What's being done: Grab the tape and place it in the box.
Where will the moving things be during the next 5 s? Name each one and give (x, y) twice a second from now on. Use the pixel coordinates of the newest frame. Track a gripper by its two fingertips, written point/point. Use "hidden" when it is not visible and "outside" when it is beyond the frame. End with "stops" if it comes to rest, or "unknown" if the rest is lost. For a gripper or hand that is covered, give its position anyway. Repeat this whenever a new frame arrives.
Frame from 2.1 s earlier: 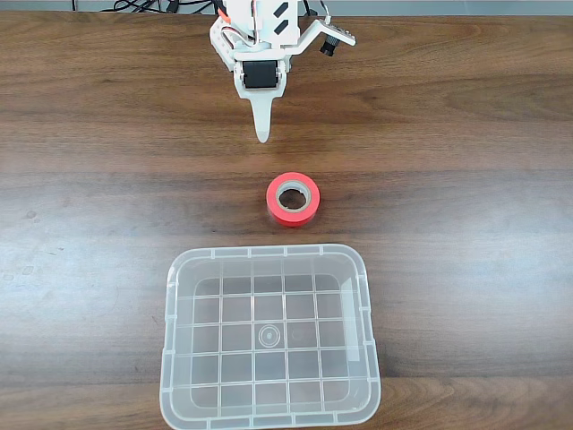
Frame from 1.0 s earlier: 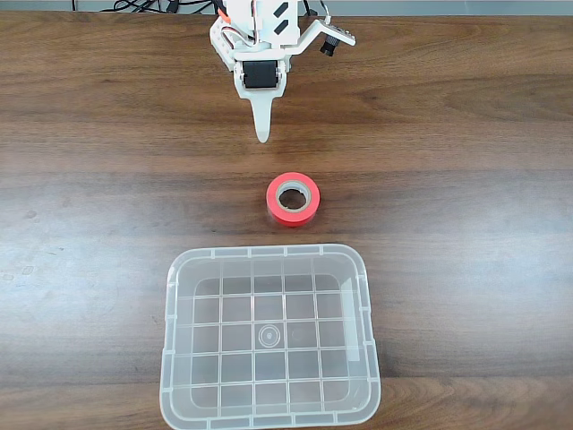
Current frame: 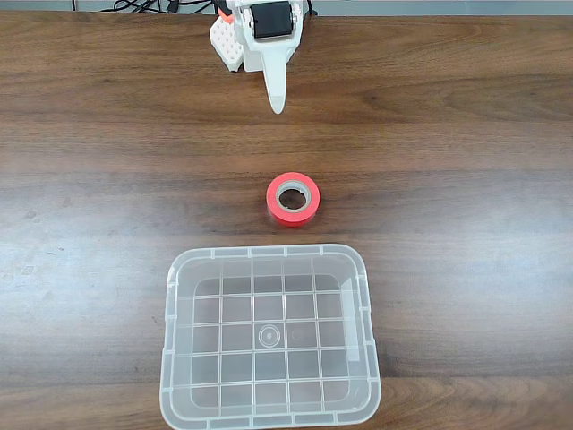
red tape roll: (293, 199) (293, 199) (293, 199) (293, 199) (293, 198) (291, 194) (288, 184) (291, 163) (277, 167) (267, 243) (270, 309)
gripper: (278, 115)/(278, 115) (285, 129)/(285, 129) (287, 170)/(287, 170) (285, 173)/(290, 185) (280, 166)/(286, 180) (280, 172)/(283, 178) (280, 168)/(282, 172) (284, 142)/(286, 146) (265, 145)/(266, 149) (262, 221)/(264, 226) (264, 291)/(266, 297)

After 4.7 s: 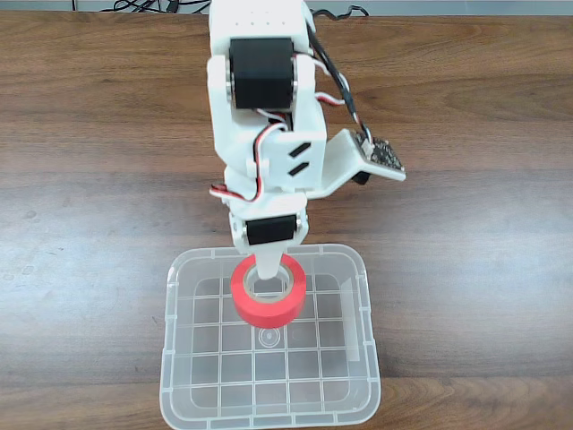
red tape roll: (268, 289) (271, 322) (272, 335) stops
gripper: (264, 264)/(265, 270) (265, 294)/(267, 309) (265, 295)/(268, 313) (264, 268)/(266, 281) (256, 179)/(256, 179) (262, 86)/(262, 86) (263, 140)/(263, 140) (264, 147)/(264, 147) stops

